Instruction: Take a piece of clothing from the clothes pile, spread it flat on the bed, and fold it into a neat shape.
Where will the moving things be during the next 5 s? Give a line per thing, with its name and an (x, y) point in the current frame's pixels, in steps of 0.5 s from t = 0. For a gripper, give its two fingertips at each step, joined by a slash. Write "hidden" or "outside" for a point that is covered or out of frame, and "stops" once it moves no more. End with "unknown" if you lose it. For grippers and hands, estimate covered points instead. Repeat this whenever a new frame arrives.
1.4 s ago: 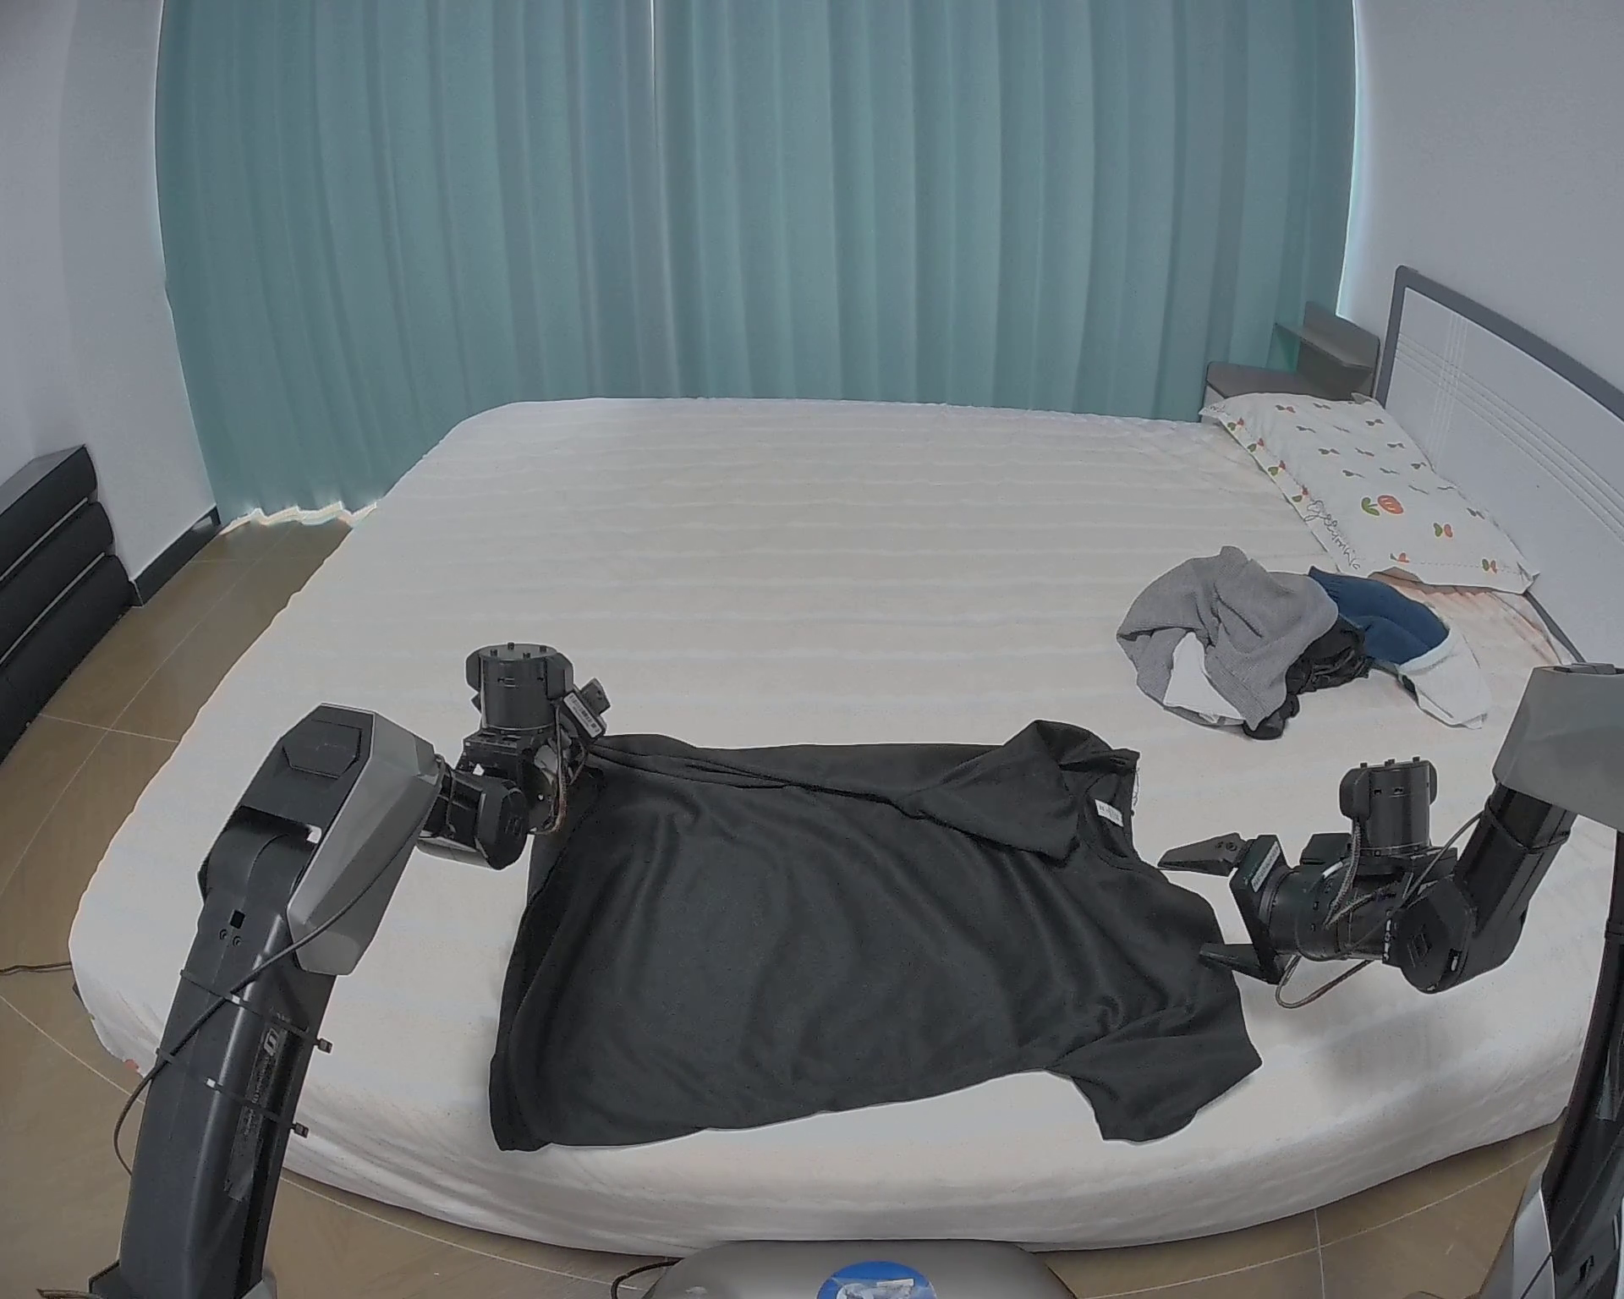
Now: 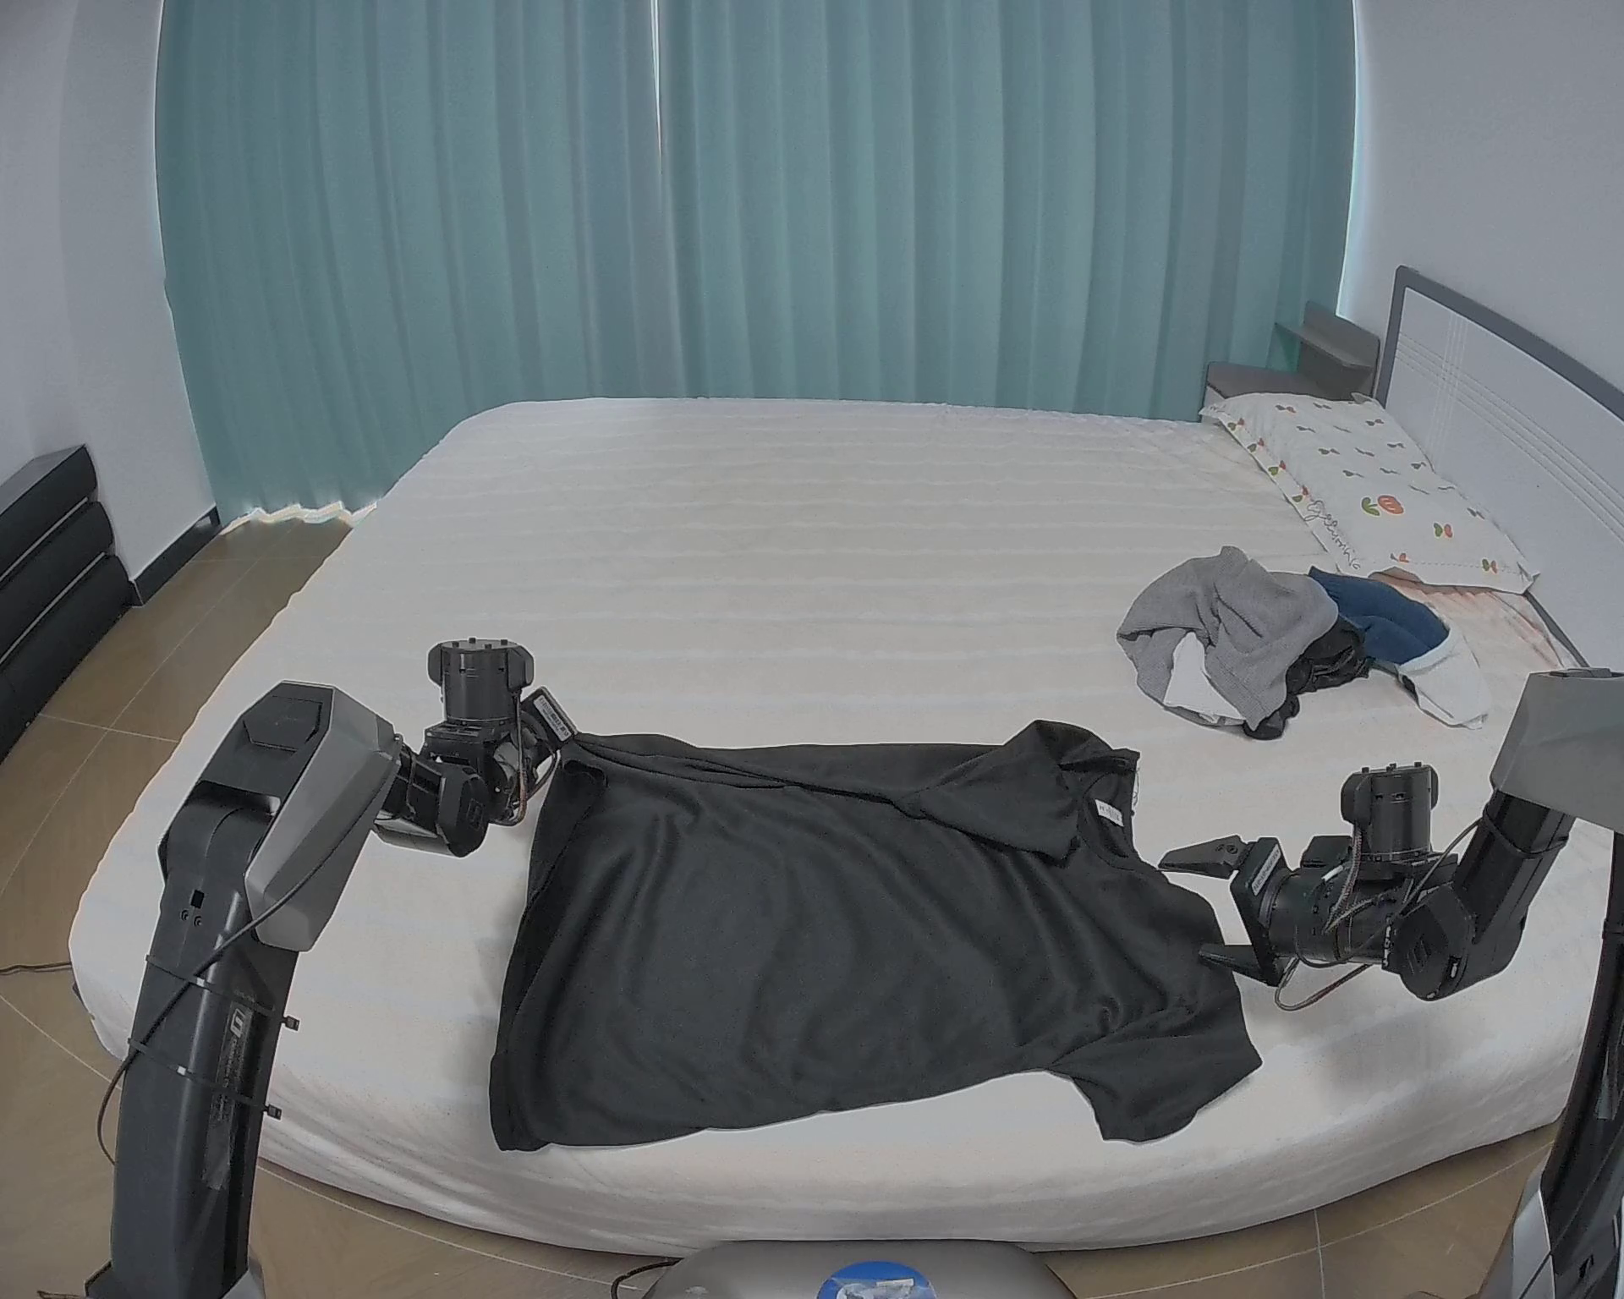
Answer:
robot's left gripper: (531, 739)/(546, 728) (530, 771)/(604, 711) (549, 773)/(624, 715) (559, 776)/(621, 728) (548, 744)/(552, 741) (508, 707)/(512, 704) (483, 679)/(487, 676) (459, 705)/(502, 667) (450, 779)/(512, 717) (447, 896)/(511, 822) (454, 987)/(510, 901)
robot's right gripper: (1166, 854)/(1205, 938) (1166, 854)/(1205, 939) (1166, 854)/(1205, 939) (1166, 854)/(1205, 939) (1166, 853)/(1205, 938) (1166, 854)/(1205, 939) (1166, 854)/(1205, 939) (1166, 853)/(1205, 938) (1165, 825)/(1202, 913) (1077, 758)/(1131, 842) (1001, 766)/(1073, 832)

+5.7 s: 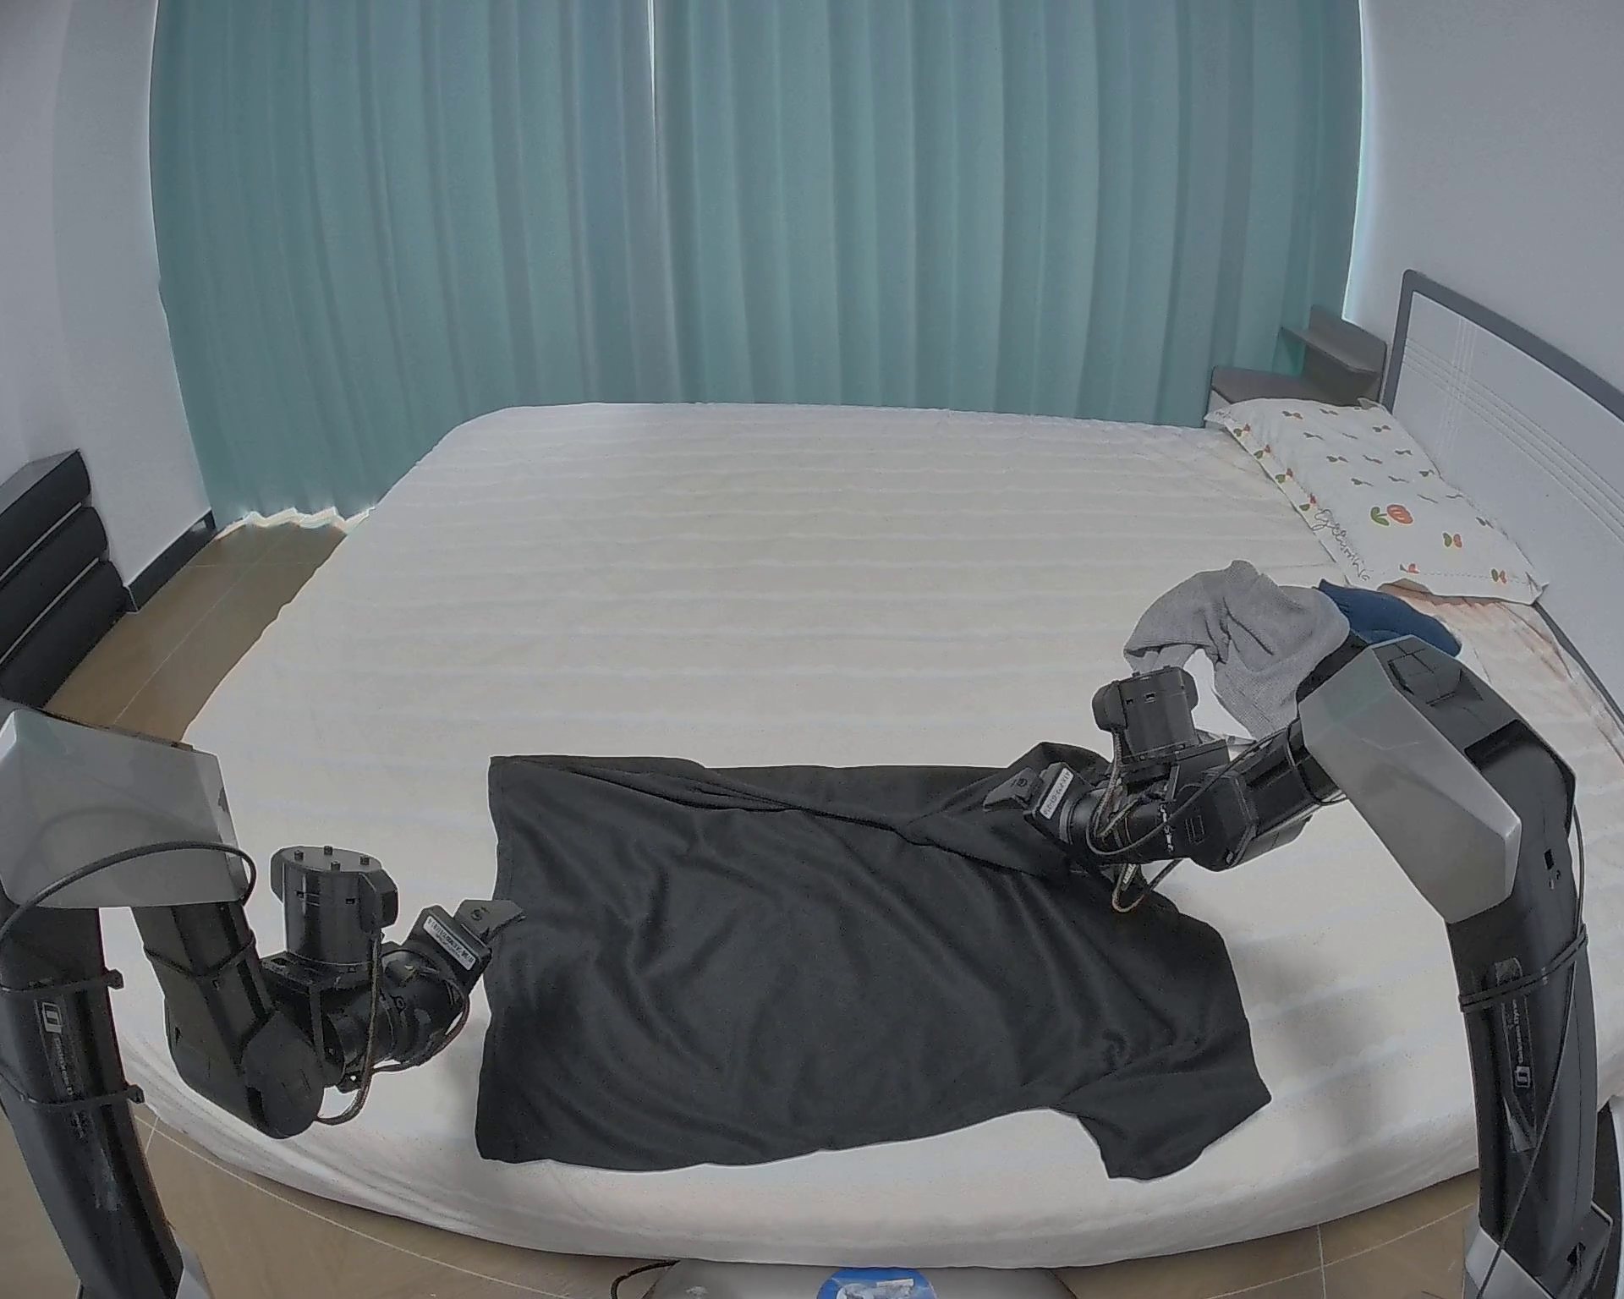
black t-shirt: (845, 951) (845, 954) (845, 954) (847, 948) (849, 942) (850, 939) (850, 939) (852, 937) (863, 926) (865, 923) (864, 906)
robot's left gripper: (461, 1004)/(516, 916) (462, 1012)/(518, 926) (462, 1014)/(518, 927) (462, 1014)/(518, 927) (461, 1016)/(516, 930) (460, 1017)/(516, 931) (461, 1018)/(517, 931) (462, 1019)/(518, 933) (462, 1019)/(519, 933) (463, 1023)/(520, 937) (472, 1049)/(533, 967)
robot's right gripper: (998, 796)/(1073, 859) (1008, 813)/(1087, 872) (1039, 834)/(1046, 839) (1044, 641)/(1048, 645) (1018, 666)/(1066, 687) (1045, 699)/(1119, 733) (1094, 738)/(1163, 774) (1126, 751)/(1132, 755) (1148, 716)/(1152, 719) (1126, 735)/(1190, 783) (1166, 847)/(1231, 904)

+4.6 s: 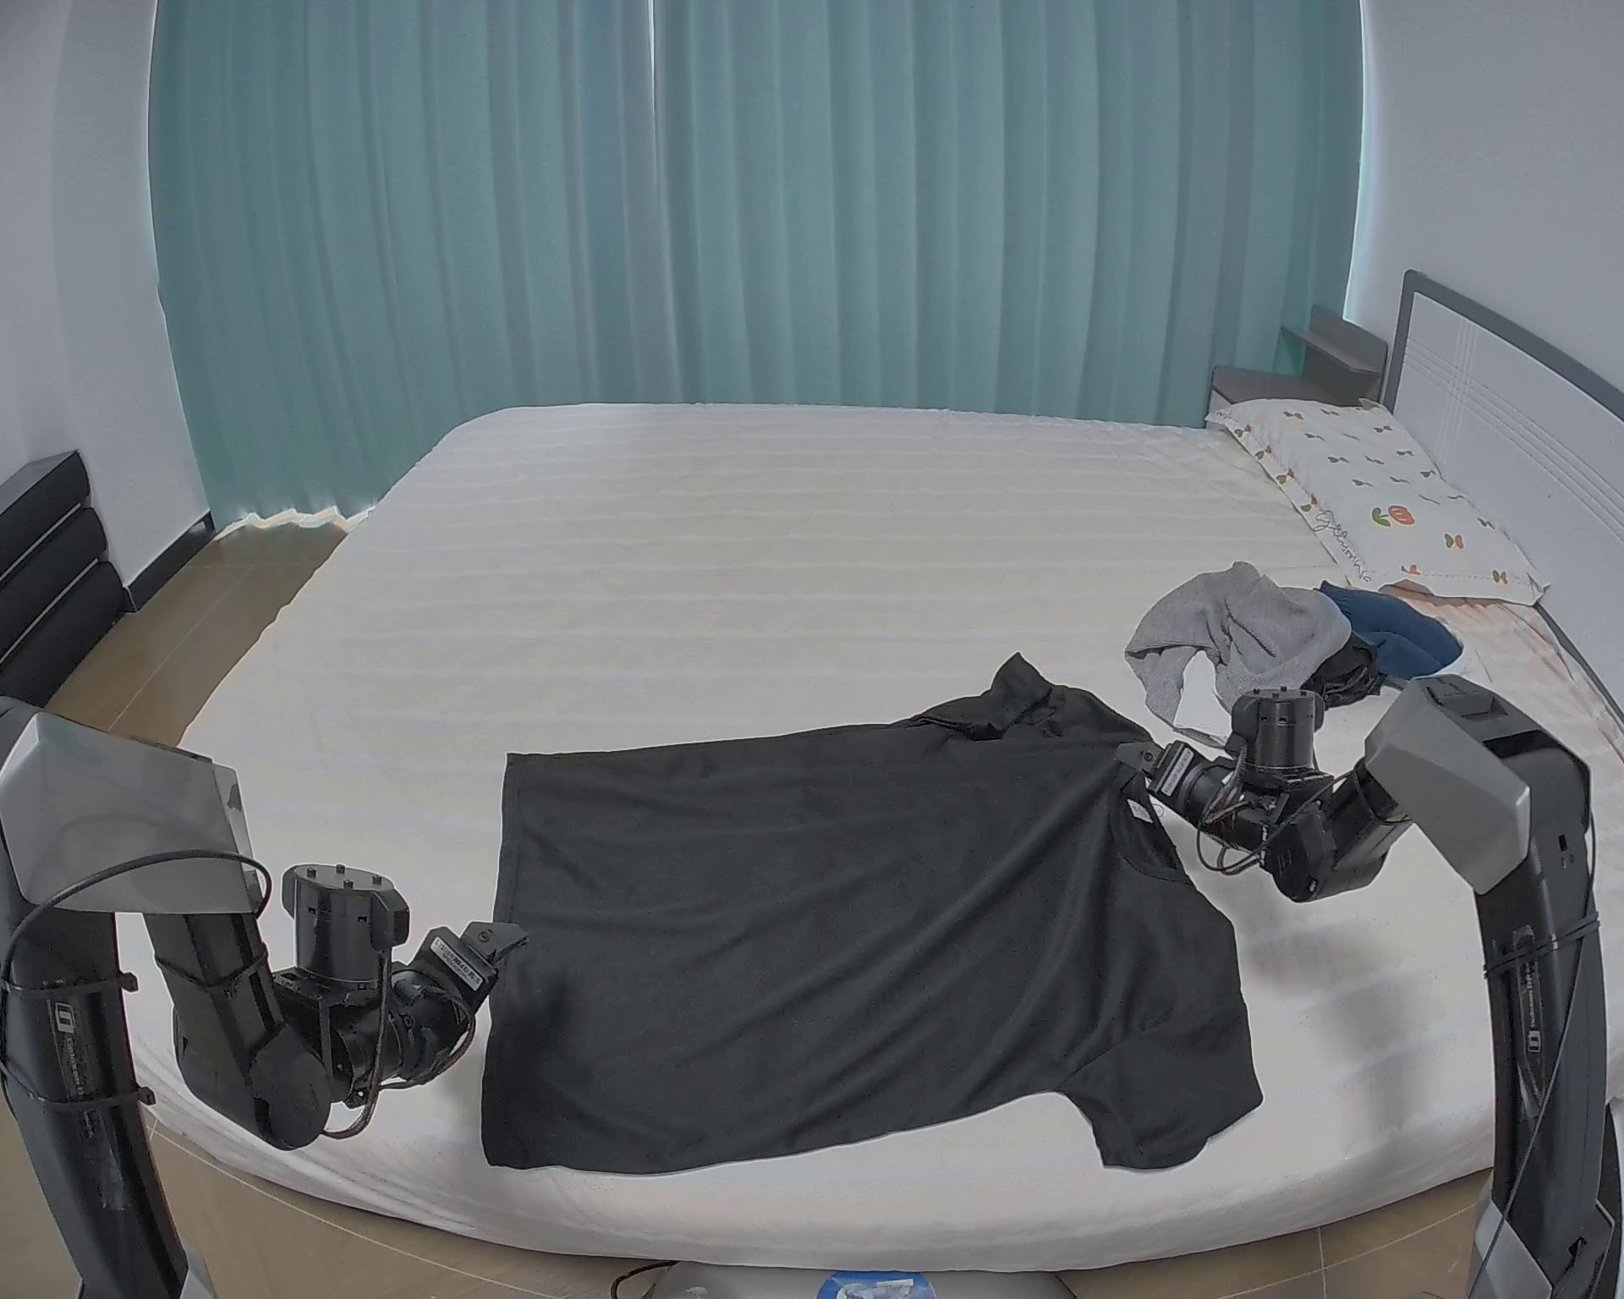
black t-shirt: (865, 923) (864, 902) (863, 880) (862, 879) (859, 874) (853, 870) stops
robot's left gripper: (463, 1027)/(520, 941) (476, 1063)/(541, 983) (484, 1116)/(574, 1061) (511, 1093)/(594, 1059) (495, 1053)/(500, 1050) (486, 1039)/(491, 1035) stops
robot's right gripper: (1132, 751)/(1196, 800) (1177, 872)/(1241, 931) (1176, 908)/(1237, 975) (1173, 924)/(1236, 988) (1173, 956)/(1241, 1011) (1156, 947)/(1223, 1003) (1155, 933)/(1223, 988) (1165, 905)/(1170, 909) (1157, 868)/(1164, 874) (1148, 862)/(1209, 913) (1168, 915)/(1231, 963)

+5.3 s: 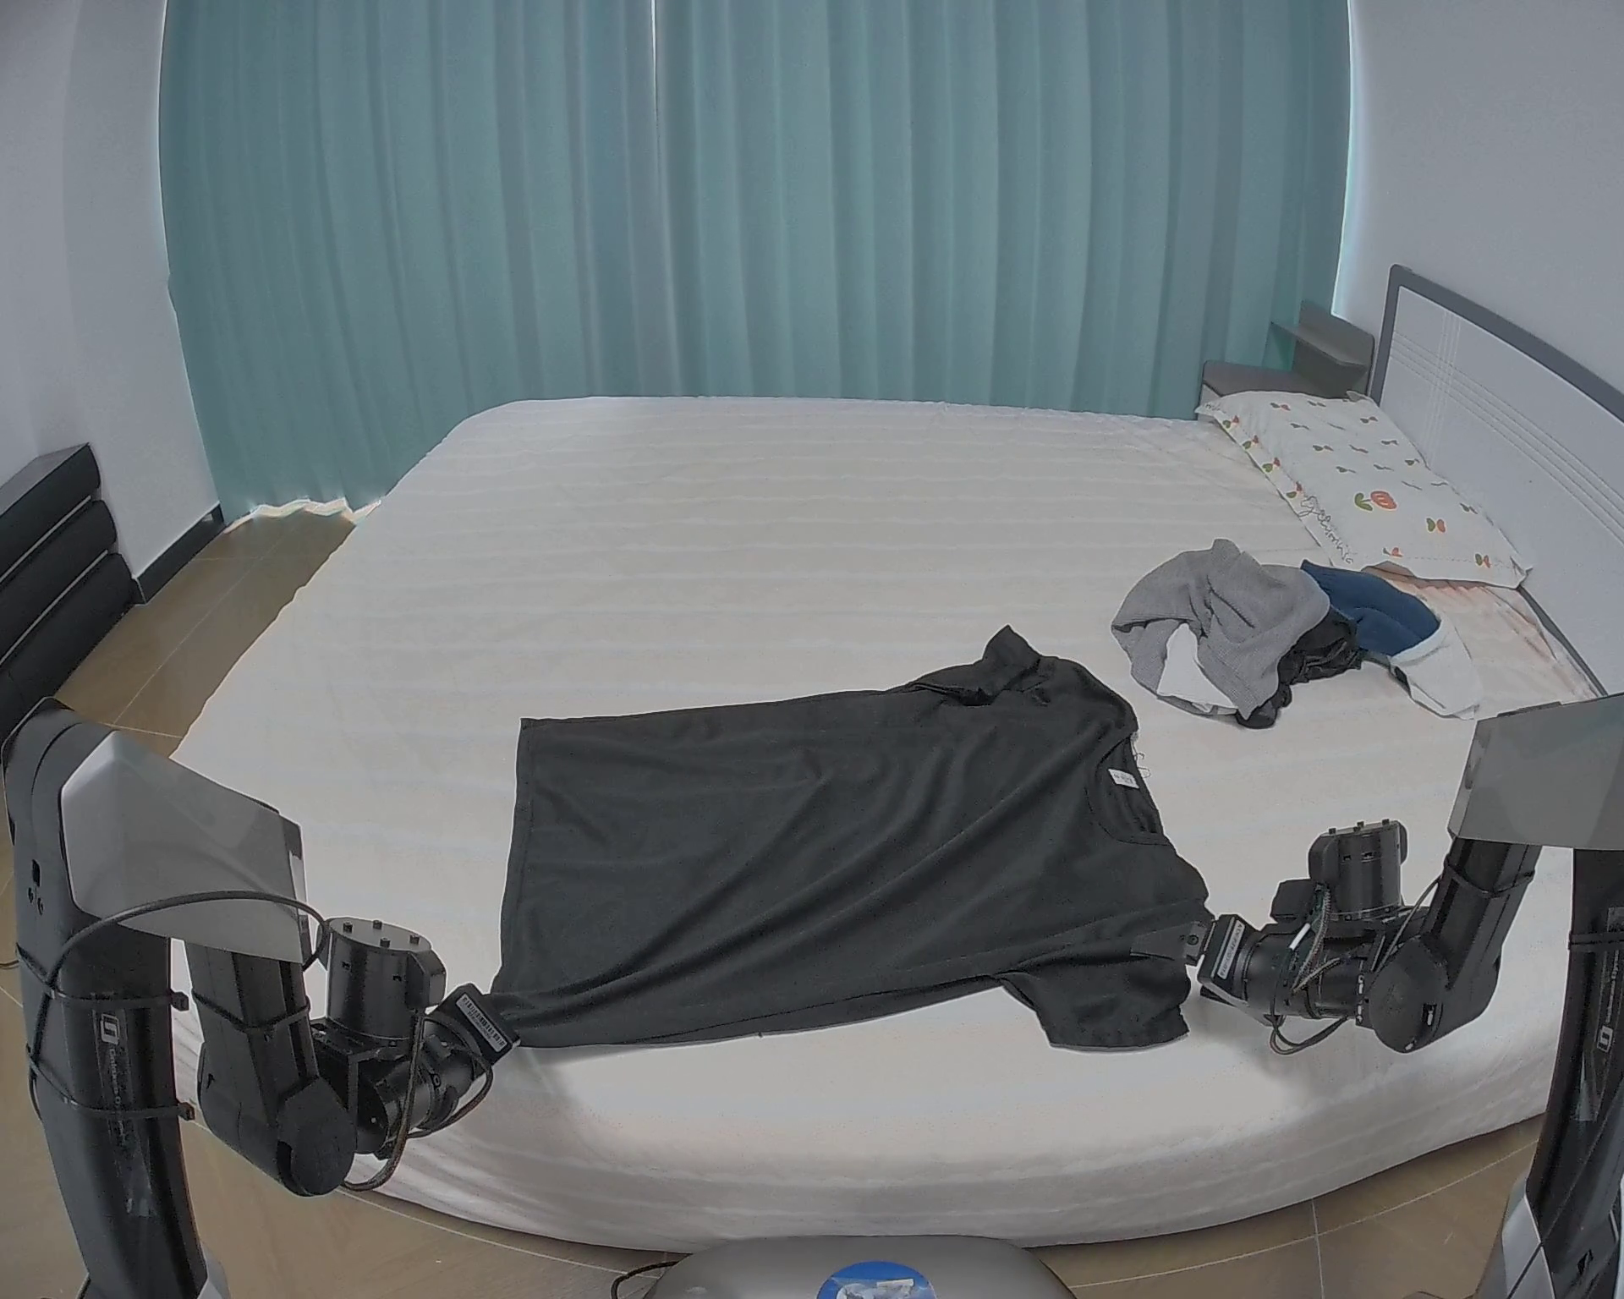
black t-shirt: (853, 860) (853, 863) (855, 883) (847, 908) (843, 926) (843, 926) (843, 926) (859, 924) (873, 931) (873, 954) (873, 954)
robot's left gripper: (489, 1032)/(493, 1028) (480, 1033)/(485, 1029) (446, 1032)/(452, 1028) (433, 1082)/(439, 1080) (452, 1119)/(461, 1117) (410, 1118)/(512, 1090) (400, 1061)/(495, 1023) (393, 1045)/(484, 1001) (413, 1027)/(497, 972) (435, 946)/(512, 883) (463, 852)/(537, 785)
robot's right gripper: (1137, 933)/(1203, 977) (1182, 986)/(1186, 988) (1213, 1066)/(1217, 1068) (1226, 1142)/(1230, 1142) (1222, 1146)/(1229, 1146) (1190, 1085)/(1263, 1092) (1185, 963)/(1238, 1019) (1189, 932)/(1228, 1002) stops

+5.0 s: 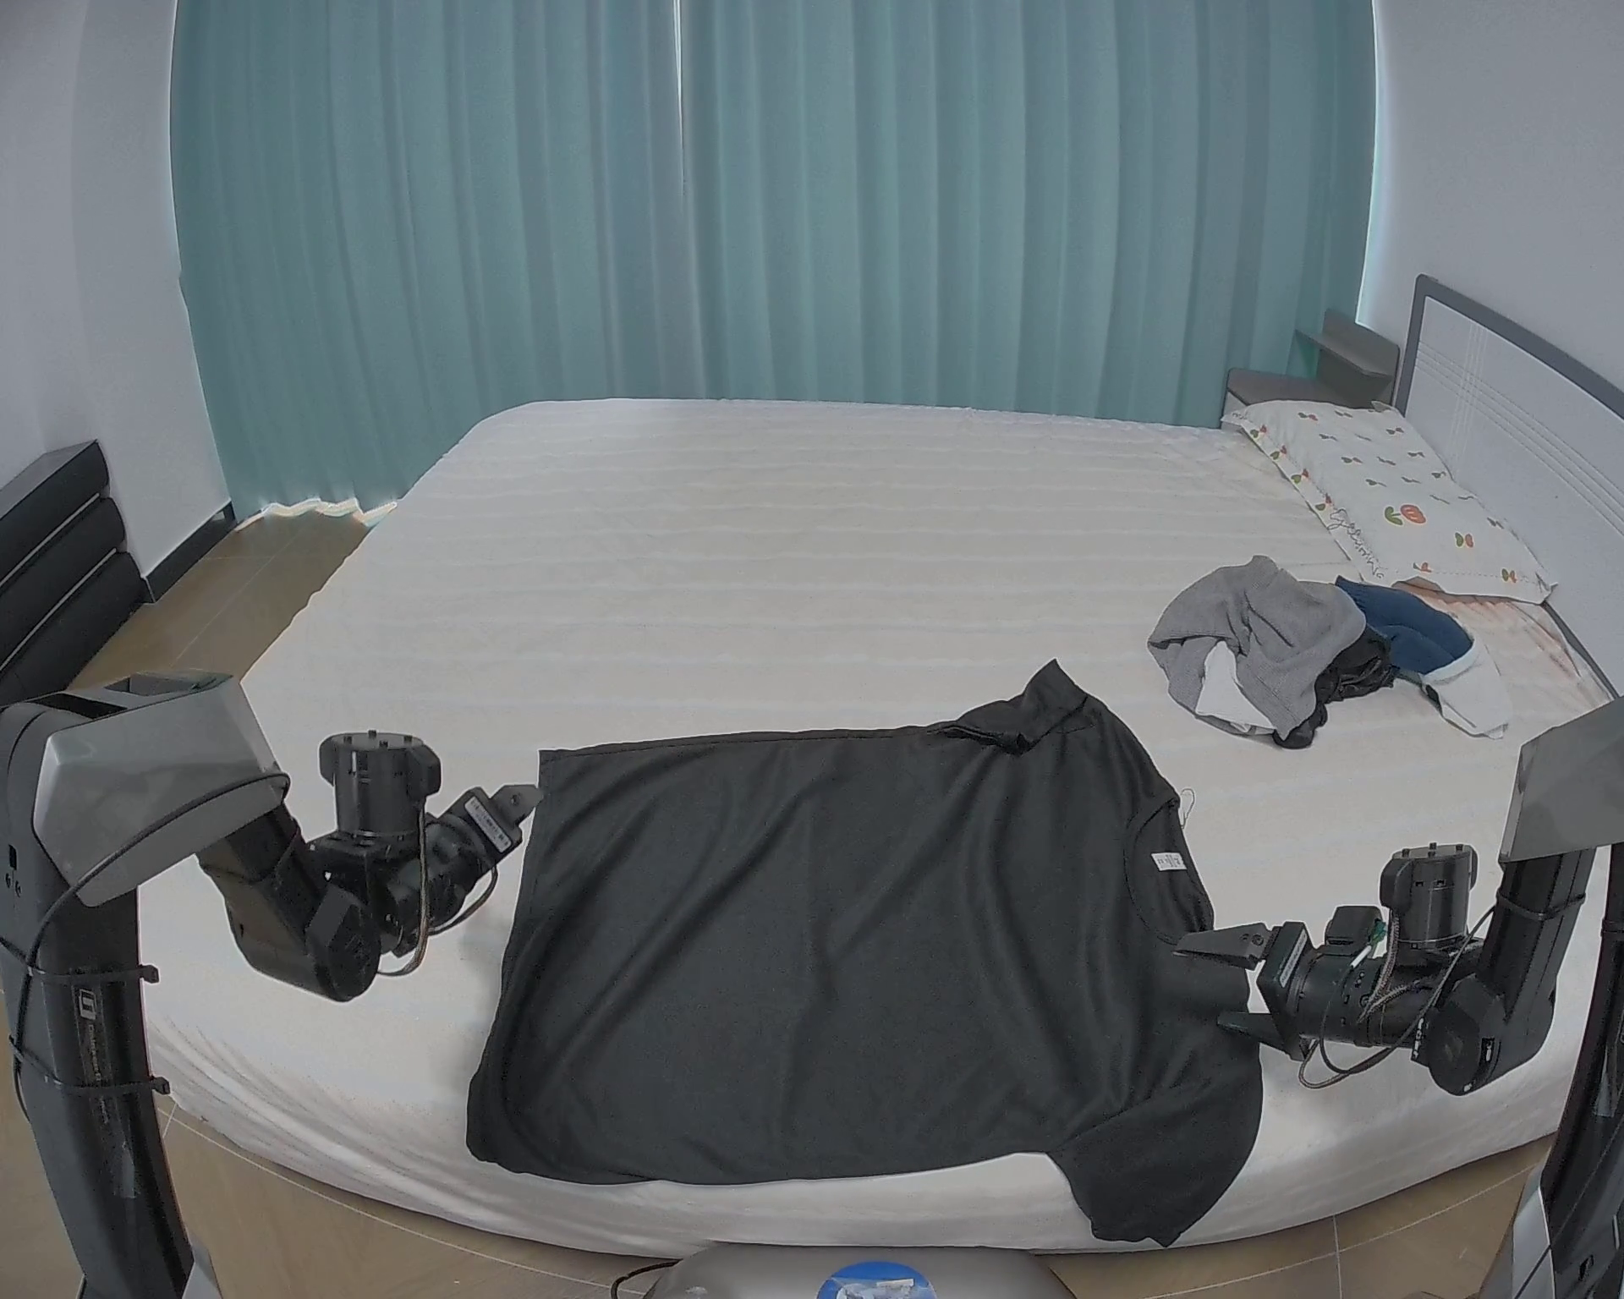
robot's left gripper: (463, 852)/(537, 785) (512, 738)/(576, 668) (531, 772)/(590, 705) (538, 783)/(598, 718) (538, 788)/(598, 724) (552, 732)/(555, 728) (538, 697)/(541, 694) (519, 679)/(521, 675) (530, 704)/(540, 693) (491, 740)/(544, 674) (489, 822)/(547, 749)

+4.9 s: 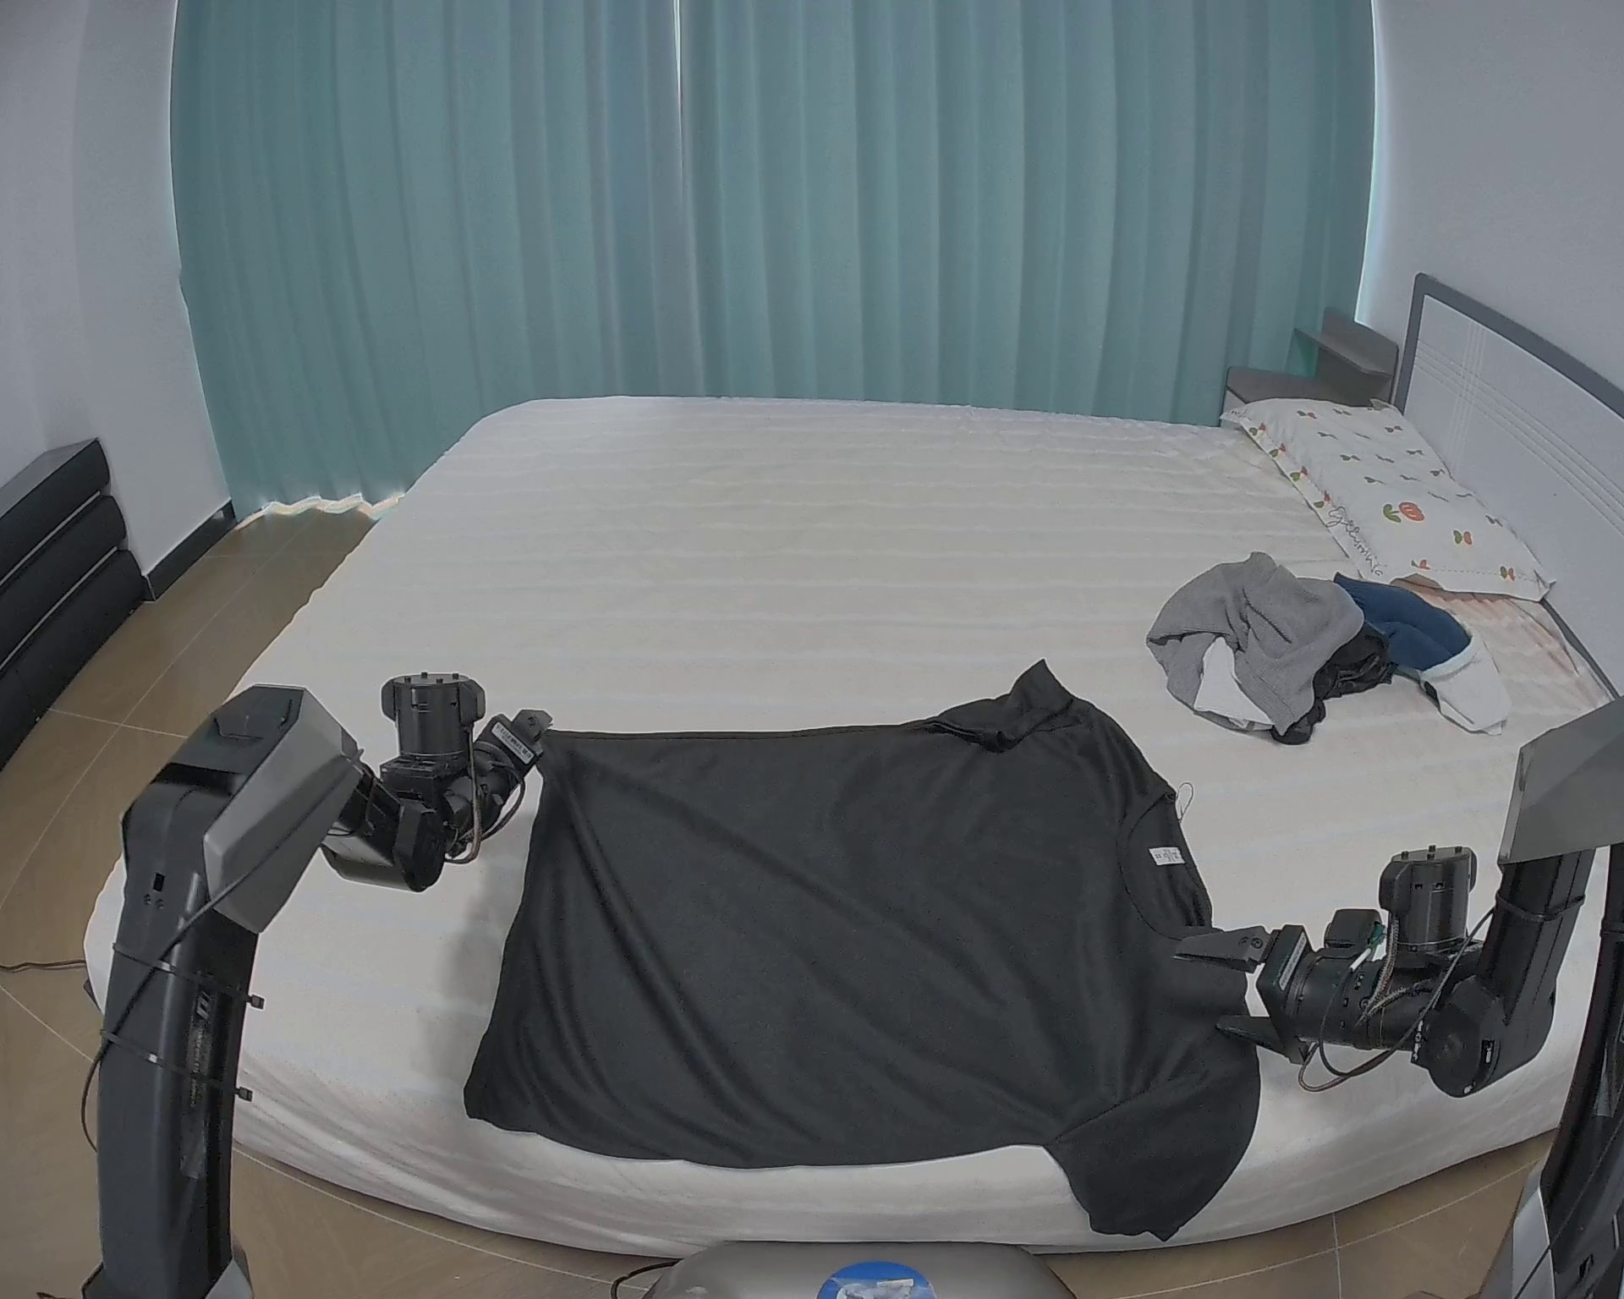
robot's left gripper: (492, 804)/(548, 732) (464, 943)/(530, 869) (437, 1100)/(524, 1058) (461, 1108)/(557, 1081) (478, 1102)/(552, 1083) (486, 1112)/(492, 1111) (471, 1115)/(477, 1113) (475, 1110)/(481, 1107) (477, 1102)/(483, 1099) (481, 1083)/(486, 1080) (484, 1074)/(489, 1071)
robot's right gripper: (1185, 938)/(1225, 1009) (1186, 938)/(1226, 1009) (1189, 930)/(1227, 1000) (1190, 938)/(1227, 1005) (1189, 941)/(1226, 1009) (1189, 944)/(1227, 1011) (1216, 939)/(1257, 998) (1229, 969)/(1287, 1014) (1204, 1004)/(1255, 1034) (1222, 965)/(1226, 968) (1195, 913)/(1200, 916)

